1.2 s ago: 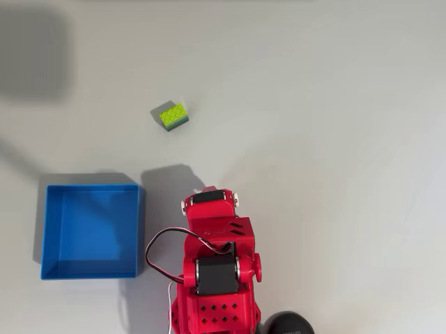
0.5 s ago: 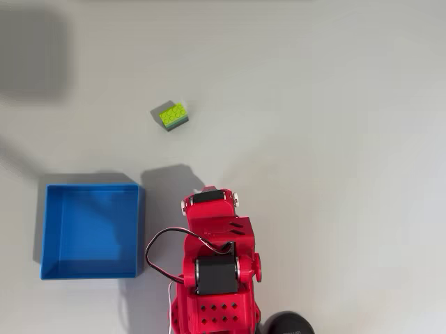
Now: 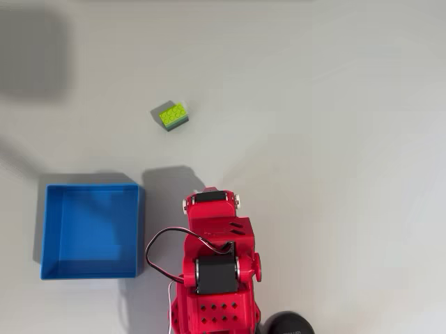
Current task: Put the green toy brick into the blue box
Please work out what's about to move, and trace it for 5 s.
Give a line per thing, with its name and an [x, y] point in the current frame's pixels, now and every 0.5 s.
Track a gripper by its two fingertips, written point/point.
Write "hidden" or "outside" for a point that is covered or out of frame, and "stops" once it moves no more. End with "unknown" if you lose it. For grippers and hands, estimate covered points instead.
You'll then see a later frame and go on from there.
red robot gripper: [210, 189]/[210, 193] [206, 178]/[207, 185] [192, 153]/[194, 164] [174, 124]/[179, 141] [170, 111]/[176, 133] [165, 98]/[172, 125] [167, 100]/[173, 123] [170, 107]/[174, 124] [164, 108]/[168, 123] [147, 105]/[153, 120] [116, 144]/[123, 159]

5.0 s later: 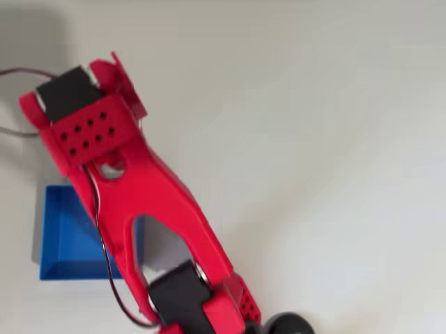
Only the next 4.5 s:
green toy brick: hidden [98, 219] [107, 232] [117, 246] stops
red robot gripper: [116, 144]/[123, 159] [95, 195]/[109, 206] [82, 222]/[105, 235] [81, 222]/[109, 237] [107, 184]/[124, 200] [171, 148]/[176, 161] [204, 169]/[205, 176] [209, 181]/[210, 185] stops

